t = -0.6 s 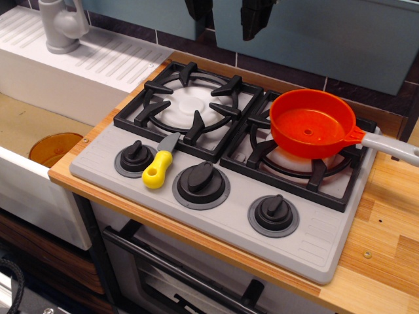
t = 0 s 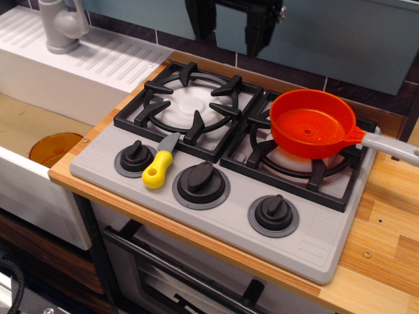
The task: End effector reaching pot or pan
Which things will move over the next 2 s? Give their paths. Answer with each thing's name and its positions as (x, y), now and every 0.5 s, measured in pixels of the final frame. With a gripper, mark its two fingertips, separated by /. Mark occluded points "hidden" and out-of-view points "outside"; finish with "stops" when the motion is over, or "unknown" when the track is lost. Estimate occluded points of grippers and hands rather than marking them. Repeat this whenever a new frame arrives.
black robot gripper: (202, 39)/(253, 56) (215, 53)/(266, 69) (231, 72)/(281, 87) (250, 99)/(301, 115) (261, 116)/(312, 132)

